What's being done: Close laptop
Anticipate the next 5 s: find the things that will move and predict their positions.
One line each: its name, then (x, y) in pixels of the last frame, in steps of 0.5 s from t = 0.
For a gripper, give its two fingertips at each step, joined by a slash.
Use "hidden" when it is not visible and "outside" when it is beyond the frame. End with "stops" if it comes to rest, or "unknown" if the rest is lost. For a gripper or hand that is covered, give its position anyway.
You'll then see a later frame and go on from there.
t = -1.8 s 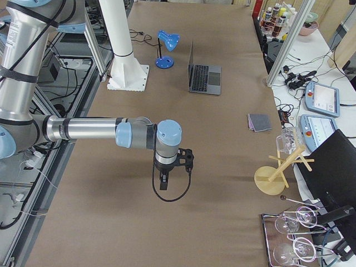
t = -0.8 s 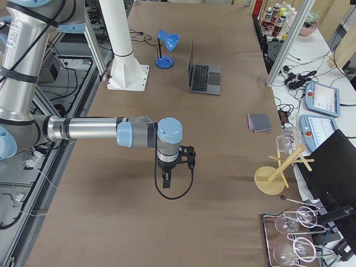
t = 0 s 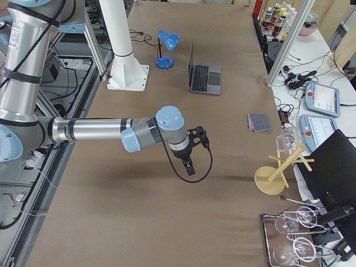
robot's left gripper: outside outside (208, 8)/(202, 10) (199, 23)/(194, 23) (190, 37)/(186, 36) (183, 44)/(183, 44) (182, 45)/(182, 45) (182, 45)/(182, 45) (183, 45)/(183, 45) (188, 45)/(188, 45) (196, 44)/(196, 44)
robot's right gripper: (185, 156)/(192, 172) (185, 144)/(190, 161) (187, 125)/(190, 141) (181, 106)/(181, 120) (170, 95)/(170, 97) (171, 83)/(171, 83) (177, 71)/(177, 71) (177, 68)/(177, 68) (181, 65)/(181, 65) (187, 67)/(187, 67) (192, 68)/(192, 68)

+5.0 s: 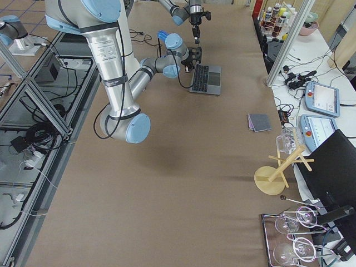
robot's left gripper: (196, 44)/(196, 44) (203, 46)/(203, 46) (211, 52)/(211, 52) (214, 59)/(214, 59) (213, 61)/(213, 61) (219, 54)/(219, 54) (219, 51)/(219, 51) (220, 35)/(219, 37) (222, 5)/(218, 10) outside outside
robot's right gripper: (192, 68)/(192, 68) (202, 71)/(202, 71) (209, 77)/(209, 77) (210, 85)/(210, 85) (209, 87)/(209, 87) (209, 86)/(209, 86) (212, 88)/(212, 88) (219, 95)/(218, 101) (218, 111)/(220, 124) (206, 142)/(209, 159) (181, 177)/(182, 197)

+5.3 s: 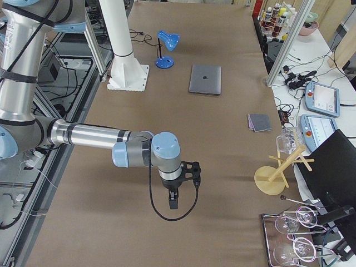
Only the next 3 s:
robot's right gripper: (175, 186)/(175, 206) (175, 176)/(173, 195) (173, 174)/(171, 193) stops

